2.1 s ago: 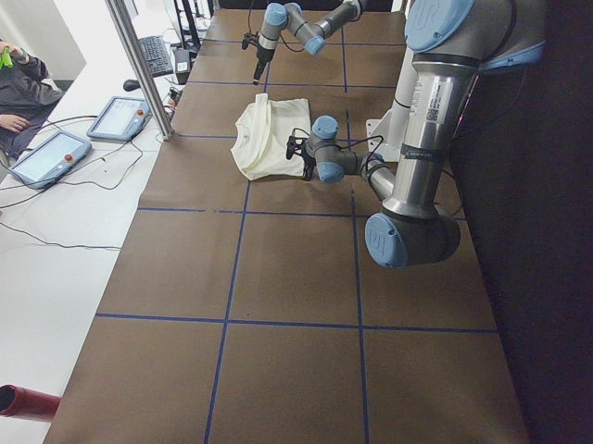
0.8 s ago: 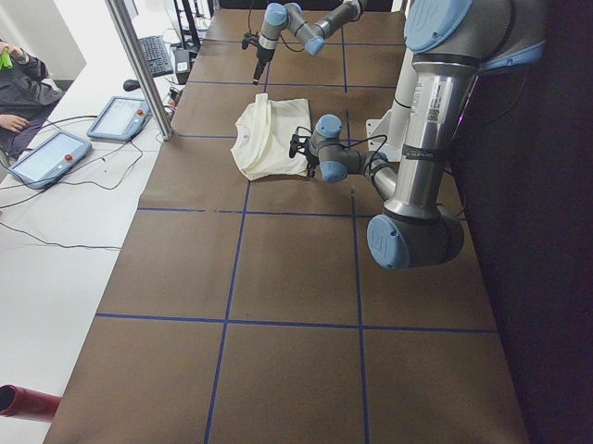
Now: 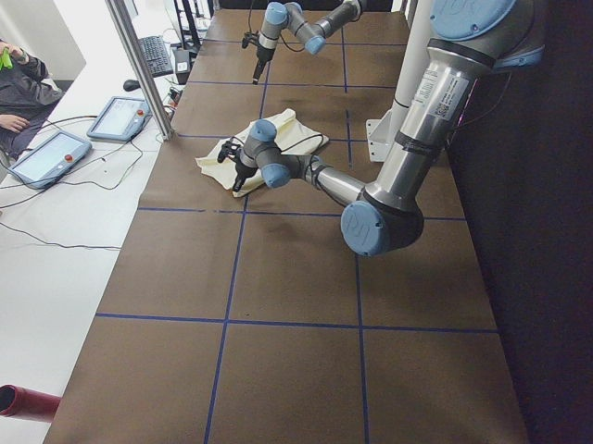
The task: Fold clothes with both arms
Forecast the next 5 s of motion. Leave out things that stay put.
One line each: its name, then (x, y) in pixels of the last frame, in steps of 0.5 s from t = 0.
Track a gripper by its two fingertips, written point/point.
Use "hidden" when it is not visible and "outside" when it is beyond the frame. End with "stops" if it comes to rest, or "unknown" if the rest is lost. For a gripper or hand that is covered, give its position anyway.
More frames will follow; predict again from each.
cream cloth garment: (262, 152) (252, 156) (243, 161) (243, 161) (243, 161) (243, 161) (243, 161) (250, 156) (258, 151) (265, 145) (272, 138)
robot's left gripper: (236, 190)/(237, 190) (194, 182)/(194, 182) (182, 187)/(188, 179) (188, 190)/(200, 173) stops
robot's right gripper: (255, 85)/(260, 74) (256, 82)/(261, 72) (262, 92)/(267, 82) (263, 114)/(268, 106) (268, 127)/(272, 121) (270, 131)/(275, 124) (273, 132)/(276, 127) (275, 130)/(275, 130) (279, 123)/(279, 123) (303, 113)/(303, 113) (309, 114)/(310, 111)

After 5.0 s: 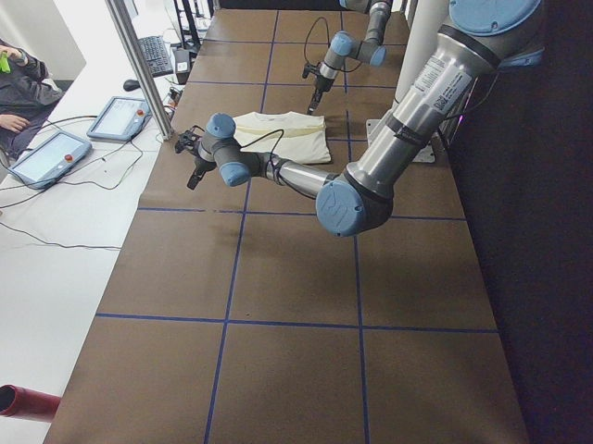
robot's right gripper: (309, 114)/(310, 111) (314, 116)/(309, 105) (320, 120)/(311, 107) (326, 126)/(317, 112) (322, 124)/(319, 119) (320, 123)/(319, 120) (322, 125)/(317, 118) (322, 126)/(318, 120) (322, 126)/(318, 121) (321, 124)/(320, 124) (318, 121)/(318, 121)

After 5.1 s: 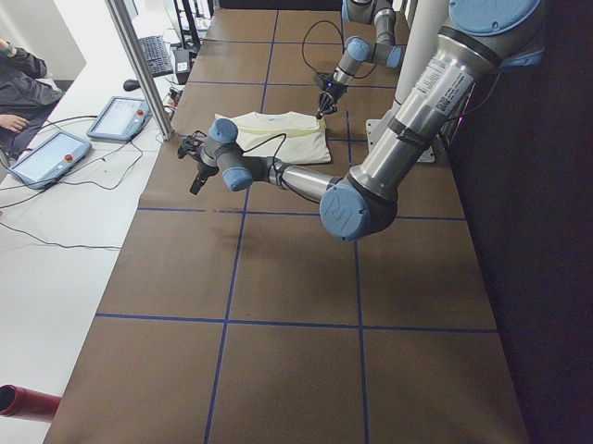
robot's right gripper: (318, 119)/(318, 119) (320, 111)/(320, 111) (322, 110)/(321, 108) (315, 111)/(315, 103) (295, 118)/(295, 113) (280, 124)/(280, 119) (275, 124)/(275, 119) (274, 123)/(274, 122) (275, 119)/(275, 119) (277, 113)/(277, 113) (277, 114)/(278, 109)

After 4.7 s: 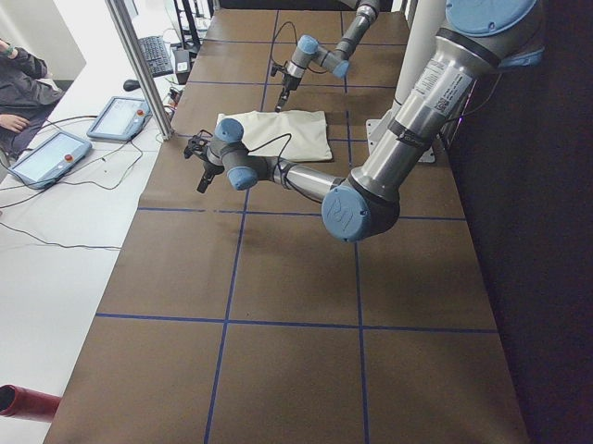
robot's left gripper: (202, 191)/(212, 174) (205, 187)/(214, 169) (249, 170)/(252, 150) (299, 158)/(296, 138) (315, 158)/(311, 144) (320, 161)/(315, 147) (326, 161)/(322, 148) (327, 158)/(324, 147) (326, 152)/(326, 151) stops
robot's right gripper: (277, 113)/(277, 111) (279, 111)/(280, 106) (287, 98)/(291, 95) (292, 89)/(298, 89) (292, 89)/(298, 89) (292, 89)/(298, 89) (292, 89)/(298, 89) (292, 89)/(297, 89) (293, 92)/(299, 91) (294, 100)/(301, 99) (306, 107)/(314, 105)

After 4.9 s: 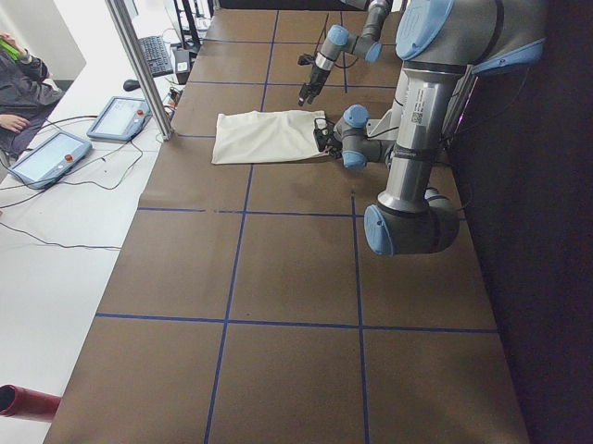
cream cloth garment: (271, 137) (271, 137) (271, 137) (271, 137) (271, 137) (271, 137) (271, 137) (271, 137) (274, 136) (291, 131) (307, 126)
robot's left gripper: (327, 151)/(327, 151) (326, 152)/(325, 152) (324, 152)/(324, 151) (324, 151)/(324, 151) (324, 151)/(324, 150) (324, 150)/(324, 149) (325, 149)/(324, 149) (325, 149)/(324, 148) (325, 148)/(325, 148) (331, 131)/(331, 131) (354, 114)/(354, 113)
robot's right gripper: (301, 106)/(309, 104) (317, 112)/(326, 109) (324, 117)/(333, 113) (319, 120)/(329, 116) (316, 121)/(326, 117) (315, 121)/(323, 117) (315, 121)/(321, 119) (316, 121)/(319, 120) (316, 120)/(317, 119) (322, 103)/(322, 103) (343, 85)/(343, 85)

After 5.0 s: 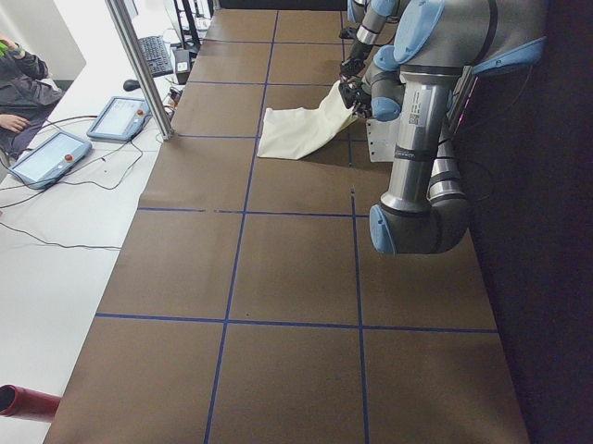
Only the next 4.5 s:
cream cloth garment: (307, 126) (303, 128) (299, 131) (294, 133) (290, 134) (287, 135) stops
robot's left gripper: (354, 114)/(354, 113) (349, 111)/(349, 111) (321, 114)/(321, 114) (297, 123)/(297, 122) (282, 134)/(282, 134) (275, 138)/(275, 138) (270, 146)/(270, 146) (269, 146)/(269, 139) (267, 148)/(270, 129) (267, 148)/(270, 130)
robot's right gripper: (343, 85)/(343, 85) (333, 88)/(333, 88) (312, 91)/(313, 91) (297, 103)/(298, 103) (290, 105)/(291, 105) (279, 111)/(279, 111) (276, 113)/(276, 113) (269, 112)/(278, 108) (276, 114)/(286, 105) (290, 127)/(295, 114)

